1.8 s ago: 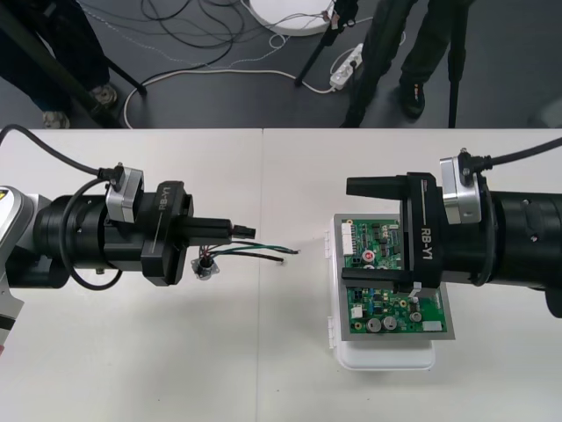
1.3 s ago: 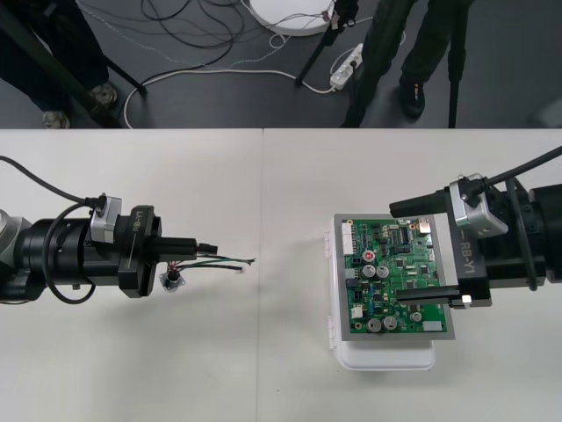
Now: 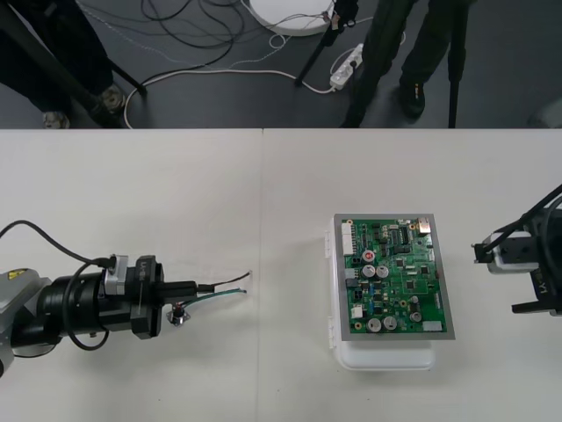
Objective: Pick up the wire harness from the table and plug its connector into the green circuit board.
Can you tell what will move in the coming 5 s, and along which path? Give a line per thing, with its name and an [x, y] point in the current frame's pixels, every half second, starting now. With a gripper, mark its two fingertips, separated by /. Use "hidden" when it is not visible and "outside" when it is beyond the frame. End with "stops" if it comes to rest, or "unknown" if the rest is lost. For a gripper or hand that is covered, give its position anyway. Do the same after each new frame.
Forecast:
wire harness with metal button: [201, 297] [231, 295] [255, 293] [273, 293] [292, 293] [300, 293] [304, 293] stops
robot's left gripper: [190, 294]/[190, 292] [220, 290]/[220, 288] [245, 288]/[245, 286] [270, 290]/[270, 288] [293, 292]/[293, 291] [308, 291]/[308, 289] [313, 290]/[313, 288] [315, 290]/[315, 288] [316, 291]/[316, 289] [318, 290]/[318, 289] [320, 288]/[320, 286]
robot's right gripper: [515, 306]/[499, 241] [496, 301]/[482, 241] [473, 304]/[460, 247] [468, 314]/[454, 258] [456, 314]/[446, 259] [449, 316]/[440, 261] stops

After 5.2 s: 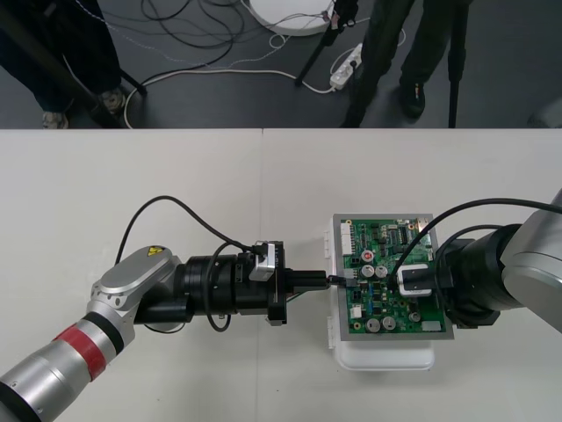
robot's left gripper: [320, 286]/[320, 284] [321, 289]/[321, 287] [322, 291]/[322, 289] [322, 291]/[322, 289] [323, 291]/[323, 289] [328, 290]/[328, 288] [328, 290]/[328, 288] [326, 298]/[324, 278] [299, 311]/[295, 257] [254, 313]/[255, 256] [180, 313]/[191, 256]
robot's right gripper: [447, 319]/[437, 263] [447, 319]/[437, 264] [446, 320]/[436, 265] [446, 320]/[436, 265] [447, 321]/[437, 265] [448, 321]/[438, 265] [448, 321]/[438, 265] [448, 320]/[438, 264] [454, 314]/[446, 259] [464, 307]/[461, 252] [506, 312]/[495, 250]

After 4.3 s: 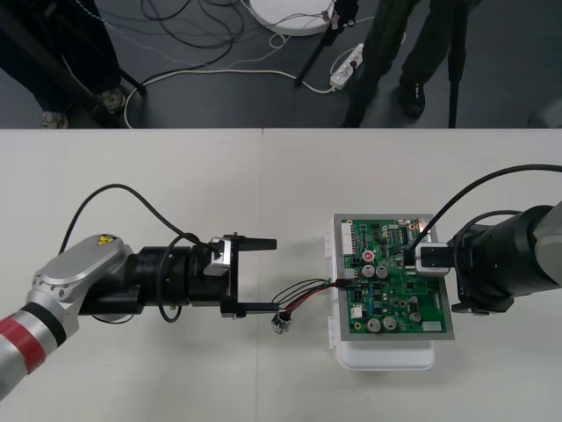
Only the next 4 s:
robot's left gripper: [272, 309]/[272, 253] [208, 322]/[215, 264] [127, 305]/[147, 244] [74, 316]/[107, 246] [38, 334]/[88, 252] [32, 331]/[85, 245] [32, 340]/[83, 257] stops
robot's right gripper: [456, 306]/[451, 251] [490, 309]/[481, 249] [526, 317]/[512, 249] [557, 287]/[542, 215] outside outside outside outside outside

